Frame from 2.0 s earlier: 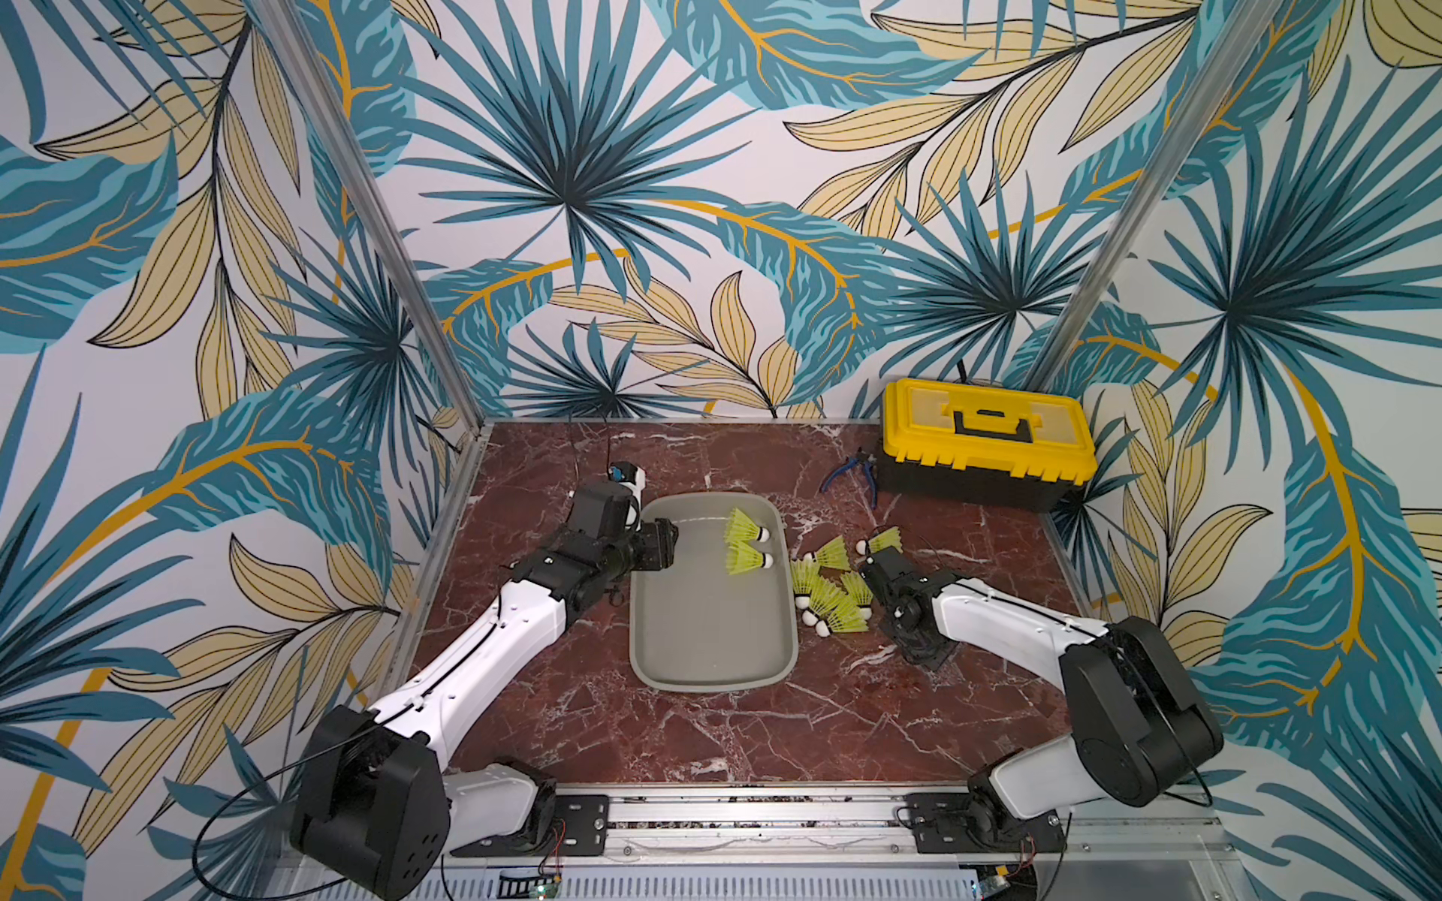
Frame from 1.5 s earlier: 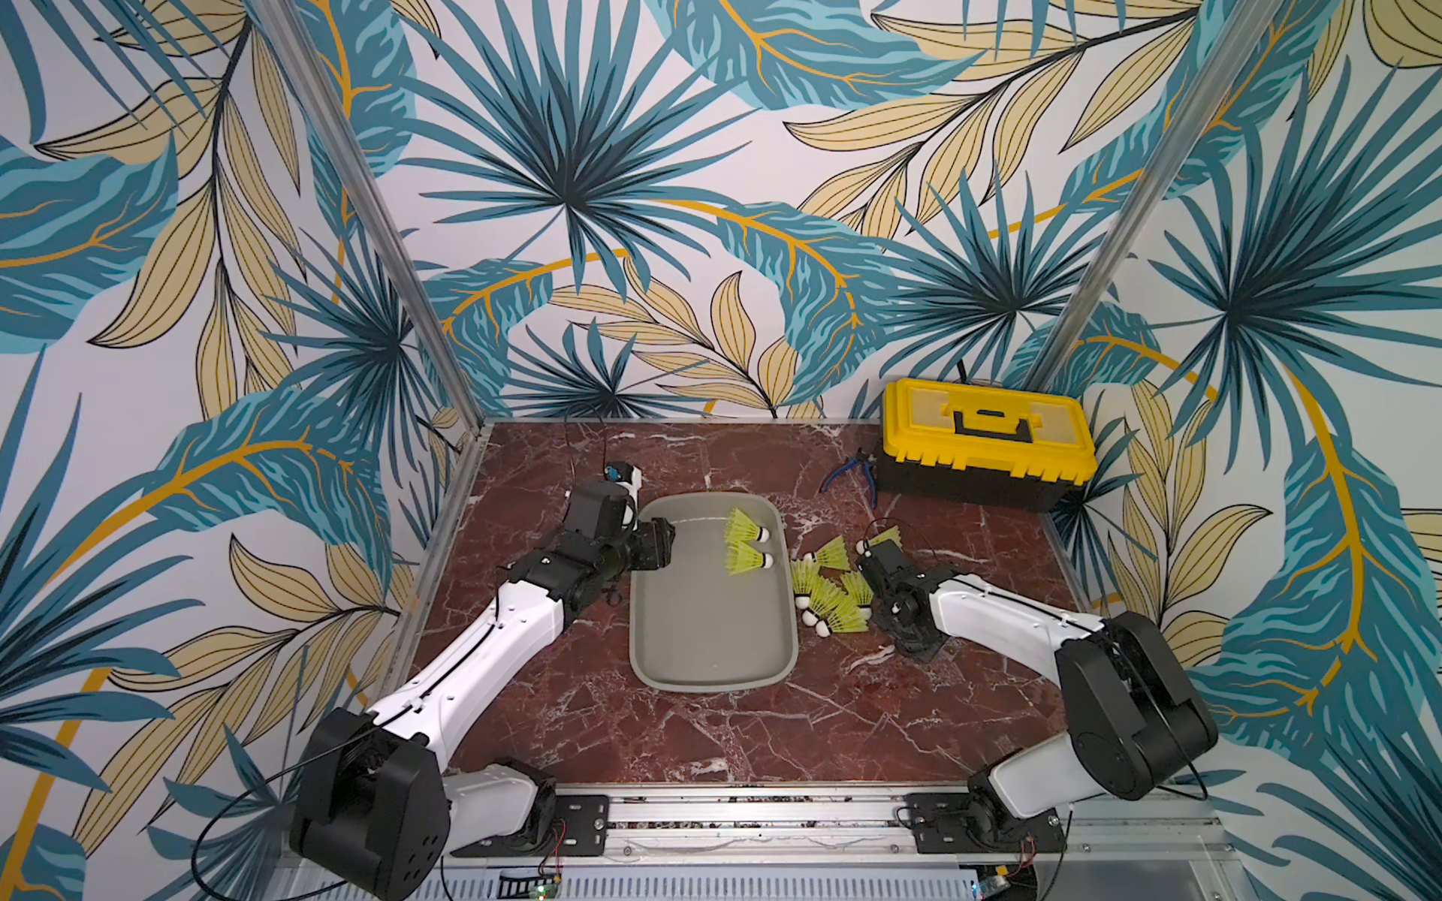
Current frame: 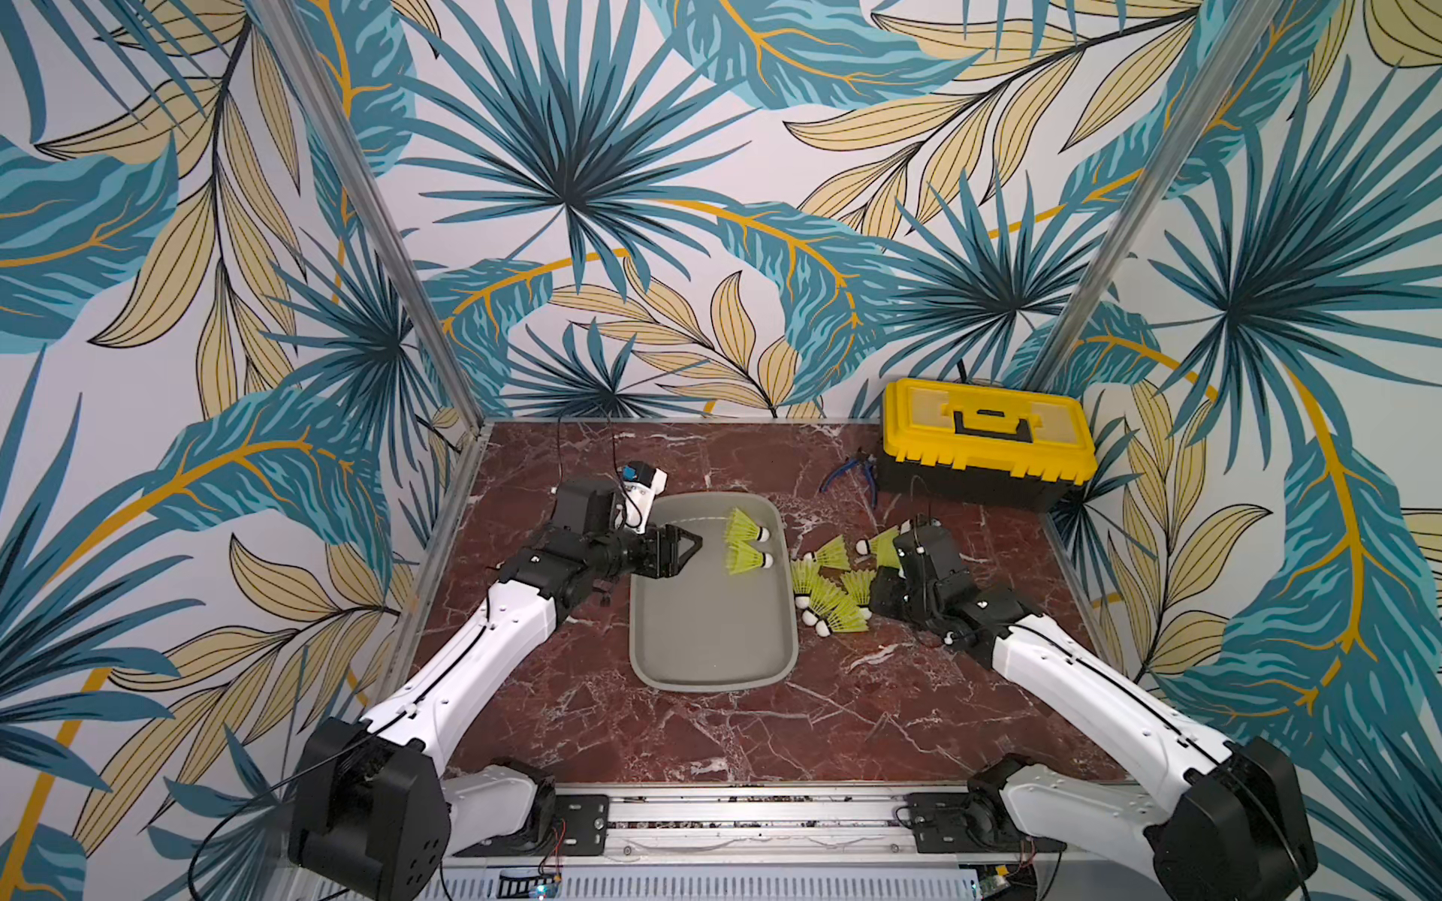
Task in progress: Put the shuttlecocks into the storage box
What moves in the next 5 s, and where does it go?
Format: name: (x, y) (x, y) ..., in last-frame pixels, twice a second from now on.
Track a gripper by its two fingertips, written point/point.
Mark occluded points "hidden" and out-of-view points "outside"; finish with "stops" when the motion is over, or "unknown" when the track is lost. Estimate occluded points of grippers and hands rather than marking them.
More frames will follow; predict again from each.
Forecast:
yellow-green shuttlecock: (888, 554) (832, 559) (803, 560) (782, 568) (773, 568) (768, 570) (763, 562) (751, 558) (744, 573) (746, 596) (746, 603)
robot's left gripper: (676, 537)/(703, 542) (716, 520)/(740, 534) (718, 520)/(740, 537) (739, 520)/(758, 539) (753, 545)/(765, 558) (761, 553)/(766, 560) (764, 546)/(764, 546) (740, 538)/(740, 538) (735, 564)/(735, 564) (740, 583)/(740, 583) (741, 589)/(741, 589)
robot's right gripper: (871, 584)/(883, 587) (829, 583)/(837, 578) (807, 585)/(813, 578) (791, 597)/(796, 589) (782, 595)/(786, 587) (778, 597)/(782, 589) (780, 590)/(792, 576) (822, 570)/(847, 559) (853, 560)/(881, 558) stops

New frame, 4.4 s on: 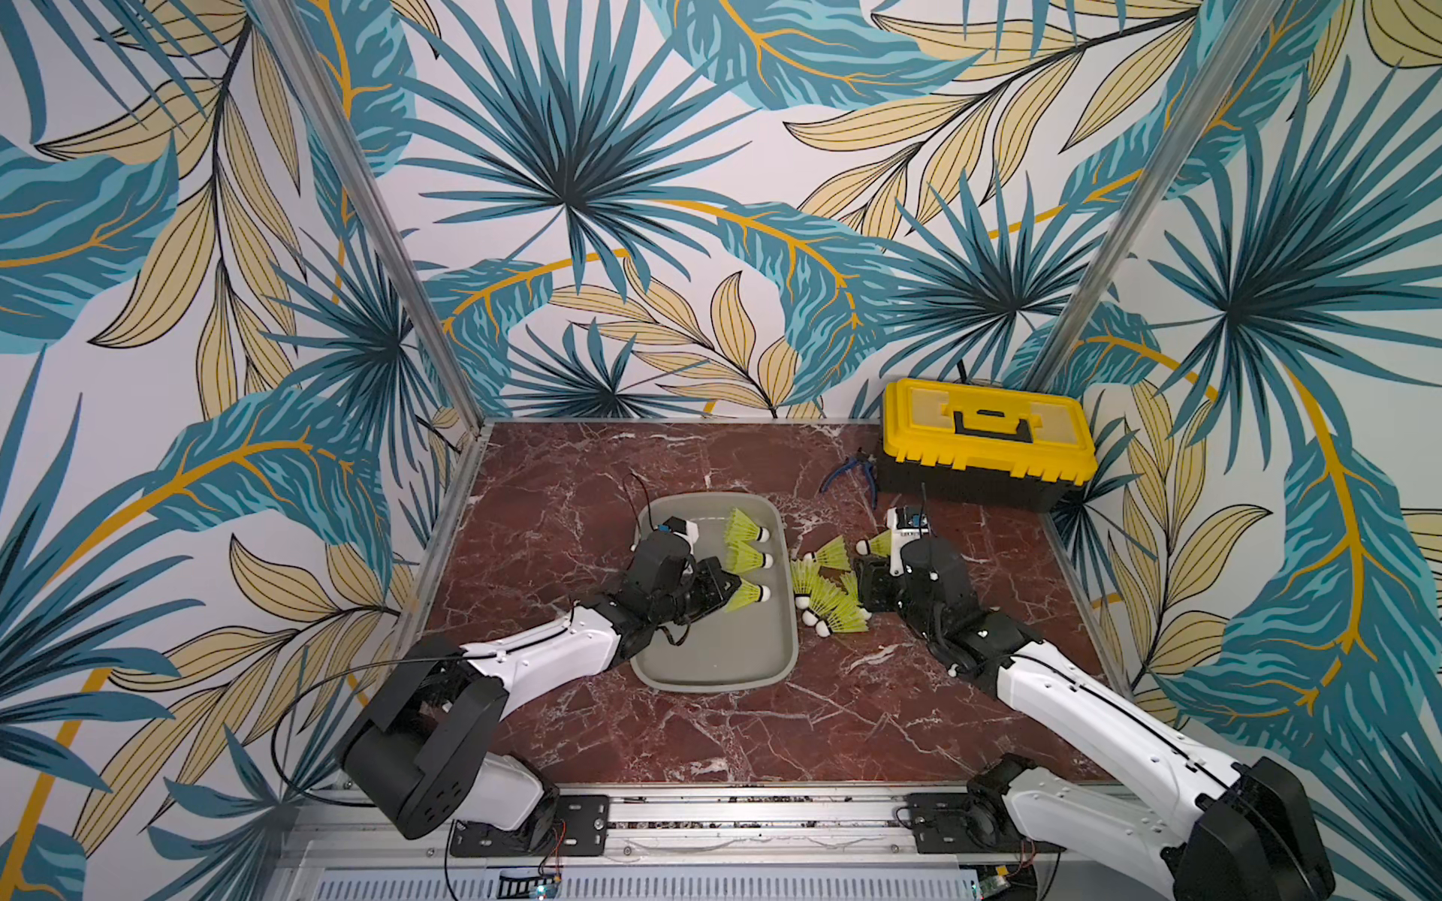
robot's left gripper: (739, 581)/(739, 581) (741, 586)/(741, 586) (742, 593)/(742, 593) (744, 584)/(744, 584) (742, 583)/(742, 583) (739, 583)/(744, 580) (731, 586)/(751, 576) (725, 571)/(750, 562) (688, 551)/(715, 544) (674, 551)/(702, 544) (673, 555)/(700, 548)
robot's right gripper: (856, 560)/(885, 559) (856, 561)/(885, 559) (856, 564)/(885, 562) (855, 565)/(884, 564) (855, 567)/(884, 565) (855, 570)/(884, 568) (857, 570)/(885, 570) (879, 581)/(910, 590) (920, 594)/(949, 620) (946, 612)/(969, 645) (948, 605)/(968, 635)

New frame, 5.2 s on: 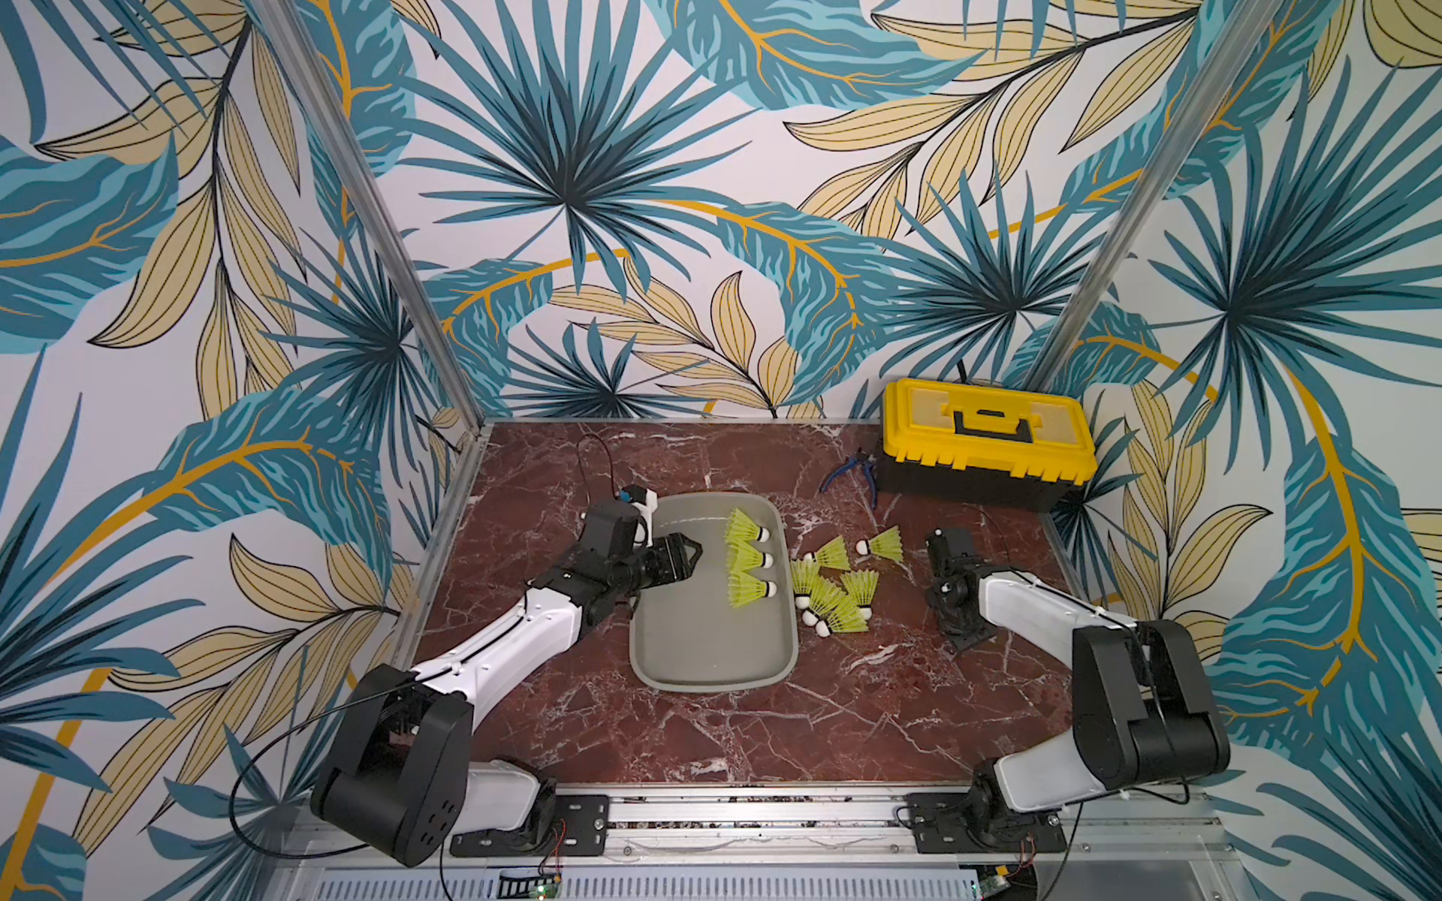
yellow-green shuttlecock: hidden hidden (982, 619) hidden hidden hidden (873, 550) (799, 567) (765, 582) stops
robot's left gripper: (672, 556)/(699, 549) (669, 557)/(696, 550) (668, 557)/(696, 550) (670, 558)/(697, 550) (669, 558)/(697, 550) (671, 565)/(699, 560) (698, 530)/(723, 534) (735, 532)/(757, 546) (739, 554)/(757, 570) (746, 570)/(756, 579) (754, 576)/(754, 576)
robot's right gripper: (948, 607)/(966, 635) (954, 610)/(963, 624) (955, 611)/(963, 622) (952, 608)/(961, 618) (940, 601)/(951, 609) (916, 570)/(927, 575) (857, 572)/(866, 569) (797, 596)/(803, 588) (769, 610)/(774, 602) stops

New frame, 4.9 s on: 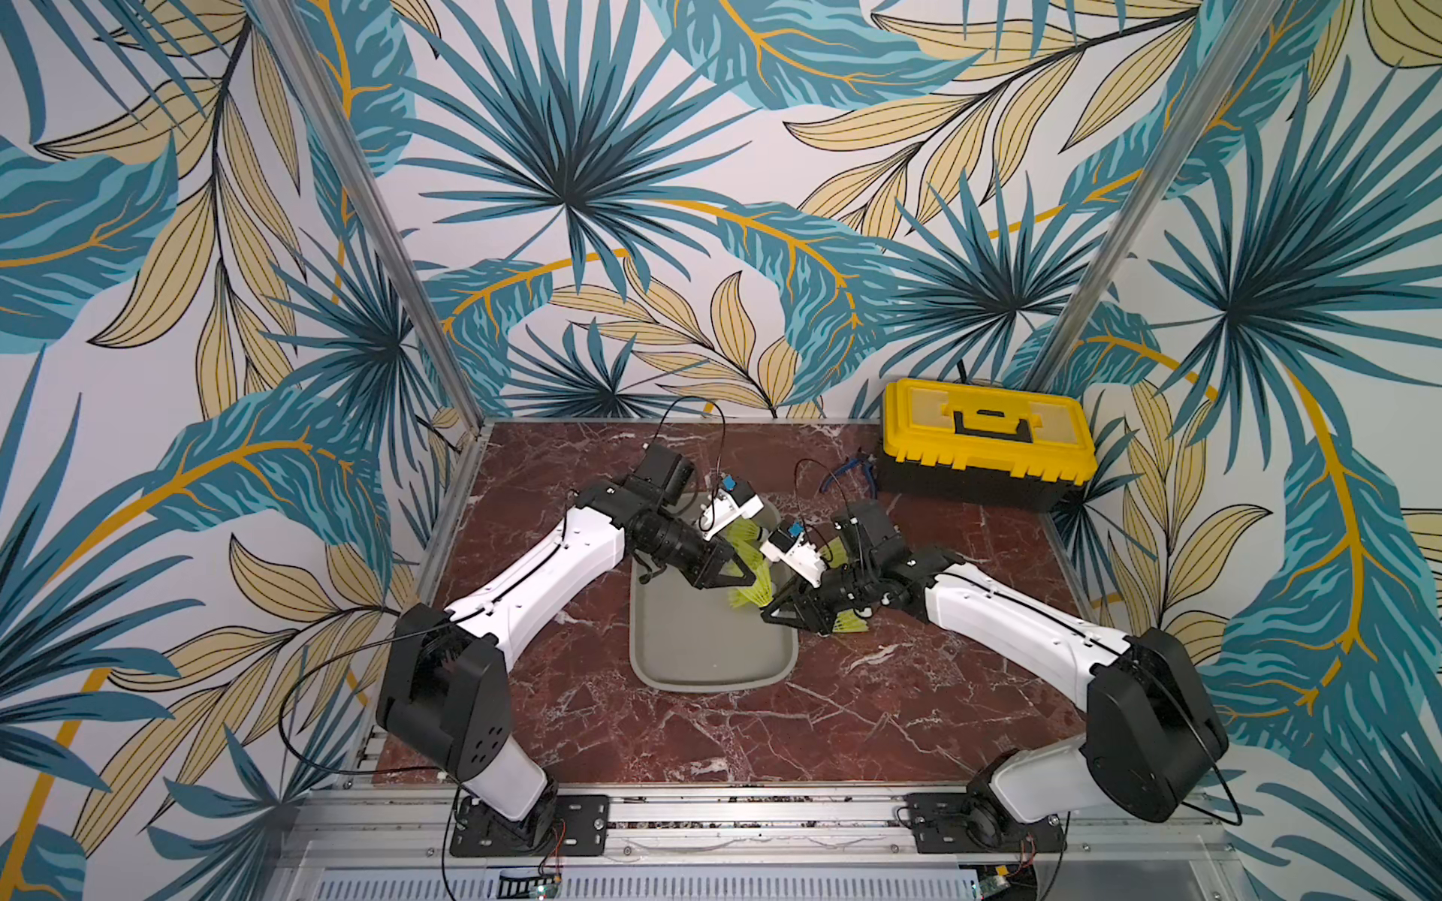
yellow-green shuttlecock: (757, 586) (750, 565) (753, 590) (753, 609) (753, 616) stops
robot's left gripper: (754, 580)/(754, 580) (742, 550)/(742, 550) (743, 580)/(743, 580) (742, 599)/(742, 599) (747, 603)/(747, 603) (748, 607)/(748, 607) (746, 609)/(746, 609) (739, 613)/(751, 605) (731, 613)/(753, 601) (695, 586)/(725, 577) (650, 569)/(690, 567)
robot's right gripper: (764, 616)/(768, 607) (792, 589)/(813, 566) (816, 571)/(844, 553) (827, 568)/(856, 552) (833, 564)/(864, 548) (835, 565)/(866, 550) (836, 566)/(866, 550) (836, 566)/(867, 551) (840, 568)/(871, 553) (855, 557)/(890, 551) (857, 538)/(891, 545)

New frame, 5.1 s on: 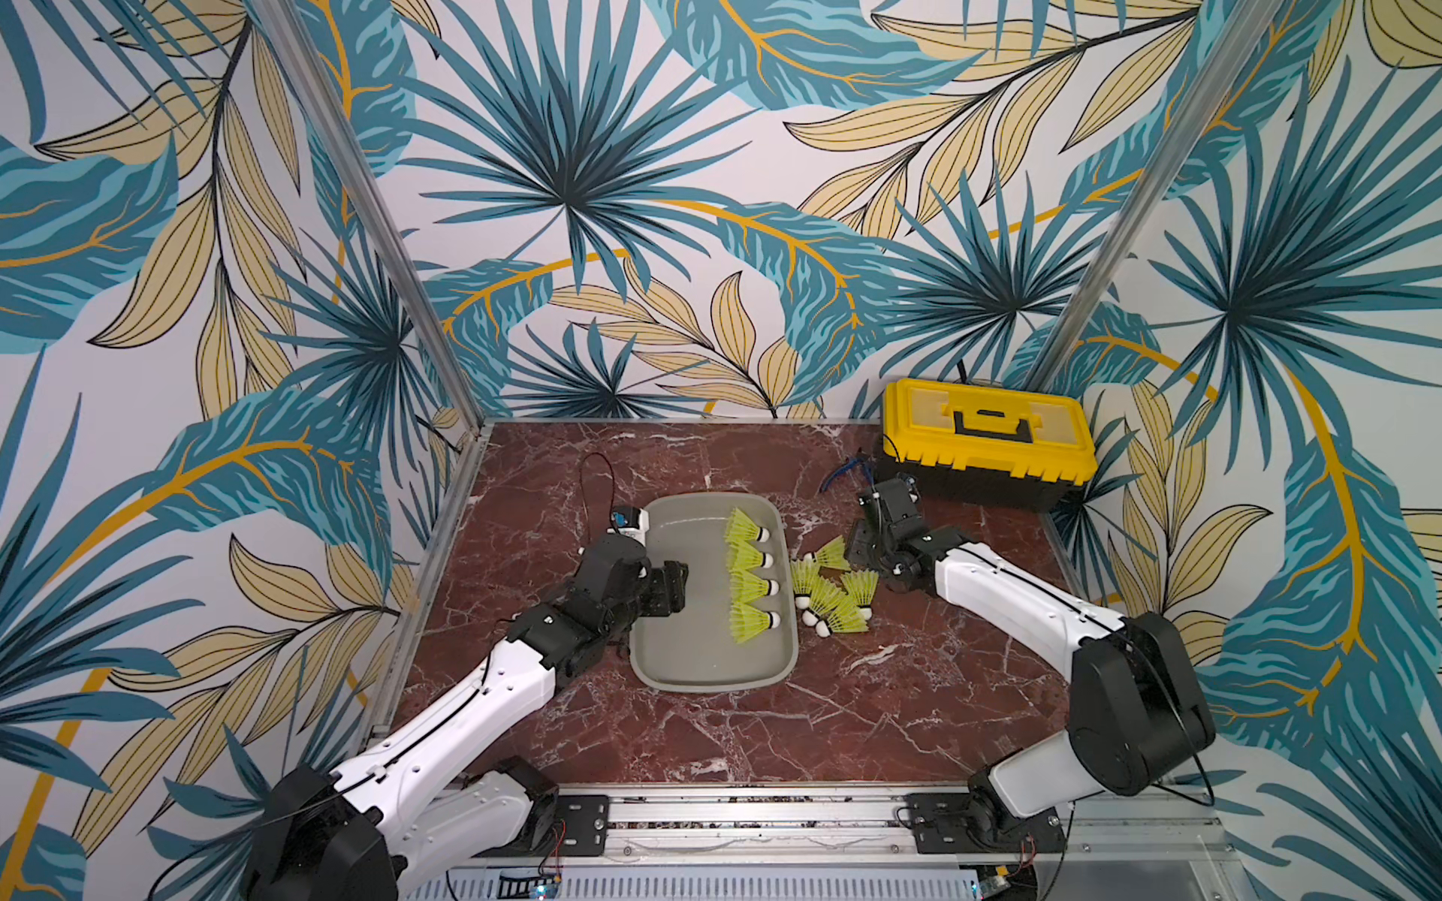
yellow-green shuttlecock: hidden hidden hidden hidden hidden hidden hidden (849, 532) (823, 535) (795, 545) (773, 559)
robot's left gripper: (644, 571)/(684, 569) (639, 574)/(681, 574) (639, 574)/(680, 574) (637, 573)/(678, 573) (635, 572)/(677, 572) (632, 569)/(674, 569) (638, 574)/(679, 577) (652, 559)/(693, 567) (670, 542)/(709, 557) (717, 518)/(747, 544) (740, 543)/(760, 565)
robot's right gripper: (855, 539)/(888, 548) (860, 544)/(889, 561) (859, 531)/(884, 550) (863, 540)/(883, 554) (870, 550)/(880, 556) (875, 558)/(886, 563) (868, 557)/(880, 560) (841, 548)/(852, 545) (822, 558)/(830, 551) (799, 568)/(805, 559) (778, 583)/(782, 574)

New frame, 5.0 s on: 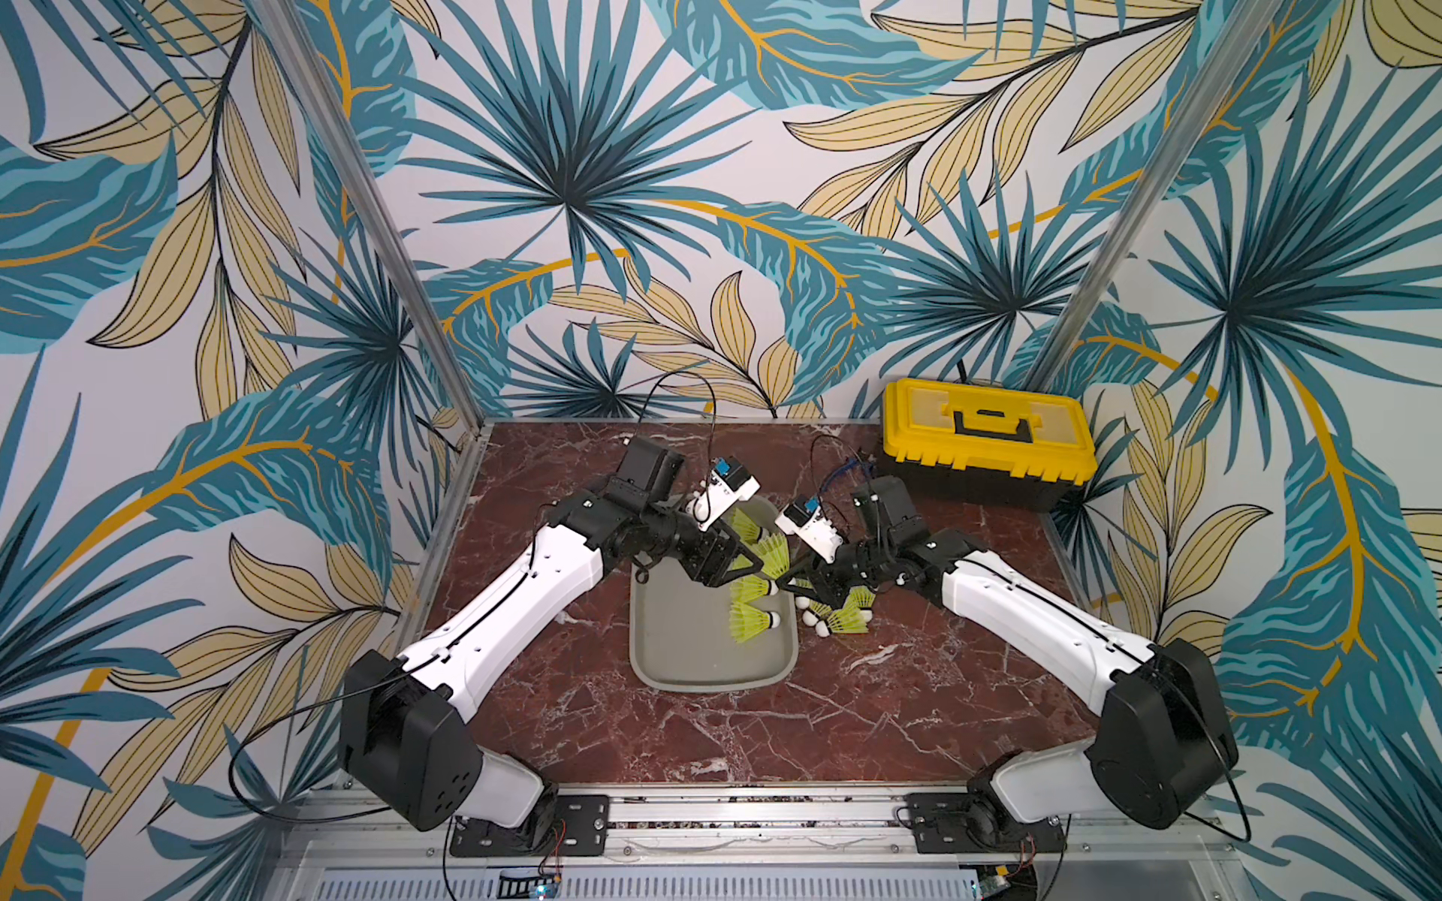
yellow-green shuttlecock: (773, 559) (765, 565) (763, 562) (758, 556) (753, 594) (751, 630) (751, 643) (753, 652) (753, 661) stops
robot's left gripper: (740, 543)/(760, 565) (749, 553)/(762, 569) (760, 567)/(760, 568) (746, 538)/(746, 538) (746, 590)/(746, 590) (741, 632)/(741, 632) (744, 632)/(744, 632) (743, 642)/(743, 642) (747, 647)/(747, 647) (752, 650)/(752, 650) (744, 655)/(761, 644)
robot's right gripper: (778, 583)/(782, 574) (769, 590)/(773, 581) (766, 589)/(772, 577) (791, 563)/(813, 542) (824, 547)/(851, 531) (832, 548)/(861, 532) stops

